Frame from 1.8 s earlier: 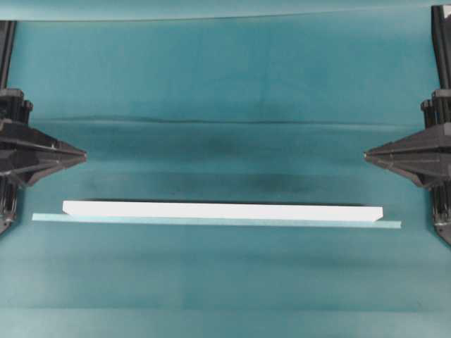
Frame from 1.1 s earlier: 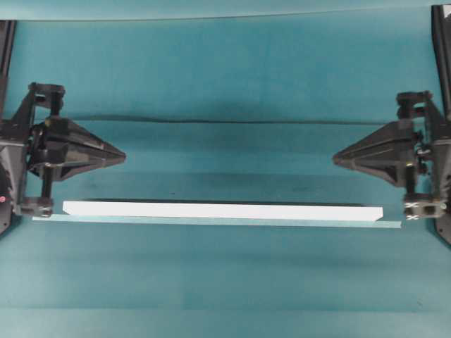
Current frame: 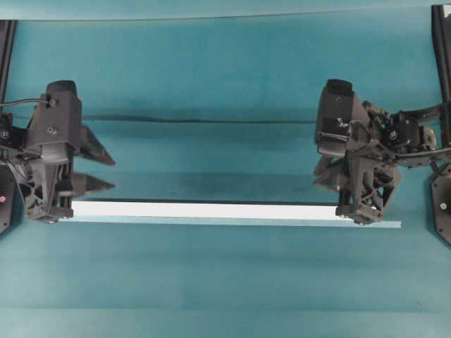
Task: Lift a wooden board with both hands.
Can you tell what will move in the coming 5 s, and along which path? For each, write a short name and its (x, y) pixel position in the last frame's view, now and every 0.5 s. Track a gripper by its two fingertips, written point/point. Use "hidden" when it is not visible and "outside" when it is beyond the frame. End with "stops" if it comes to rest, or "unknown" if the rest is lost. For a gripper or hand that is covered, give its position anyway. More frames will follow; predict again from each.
long white wooden board: (223, 211) (223, 211) (223, 211) (223, 211) (223, 211) (223, 211) (223, 211) (223, 210) (220, 200) (218, 188) (220, 178)
left gripper: (115, 163)/(115, 186) (125, 165)/(125, 205) (125, 175)/(124, 214) (124, 186)/(124, 224) (122, 190)/(122, 226) (120, 196)/(120, 223) (117, 204)/(117, 217) (116, 203)/(116, 216) (106, 191)/(106, 206) (94, 179)/(94, 195) (88, 169)/(88, 186)
right gripper: (314, 171)/(314, 184) (321, 168)/(321, 206) (316, 178)/(316, 216) (312, 188)/(311, 226) (313, 193)/(311, 229) (314, 199)/(313, 227) (316, 206)/(316, 219) (316, 206)/(316, 219) (320, 195)/(320, 209) (327, 182)/(327, 198) (334, 171)/(334, 189)

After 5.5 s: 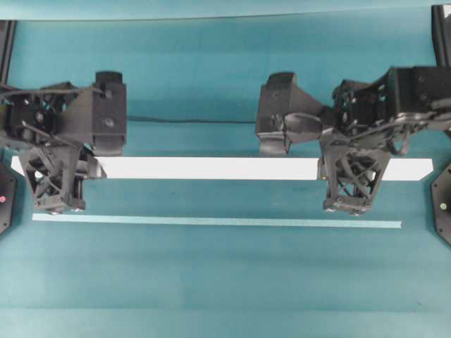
long white wooden board: (222, 168) (225, 157) (224, 144) (223, 142) (222, 151) (222, 161) (223, 171) (226, 181) (225, 193) (224, 202) (225, 207)
left gripper: (82, 158)/(82, 177) (72, 146)/(72, 167) (60, 132)/(60, 154) (58, 129)/(58, 151) (71, 140)/(71, 160) (83, 150)/(83, 169) (97, 162)/(97, 179) (109, 175)/(109, 190) (115, 185)/(115, 199) (119, 193)/(119, 206) (121, 198)/(121, 211)
right gripper: (341, 160)/(341, 179) (352, 147)/(352, 168) (364, 134)/(364, 158) (364, 132)/(364, 156) (353, 143)/(353, 164) (342, 153)/(342, 172) (332, 164)/(332, 180) (324, 173)/(324, 188) (316, 188)/(316, 202) (313, 199)/(313, 213) (312, 203)/(312, 216)

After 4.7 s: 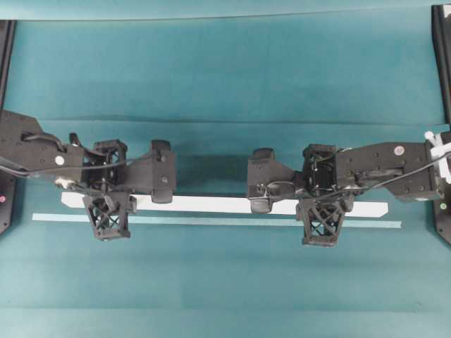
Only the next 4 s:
left gripper: (121, 196)/(121, 209) (122, 199)/(122, 213) (122, 200)/(122, 213) (121, 200)/(121, 214) (119, 197)/(119, 218) (119, 188)/(118, 226) (114, 169)/(112, 212) (110, 151)/(106, 197) (106, 137)/(101, 185)
right gripper: (312, 201)/(312, 215) (312, 204)/(312, 218) (312, 206)/(312, 218) (312, 205)/(312, 219) (309, 200)/(308, 224) (305, 188)/(304, 225) (311, 167)/(309, 208) (317, 145)/(315, 191) (322, 128)/(320, 177)

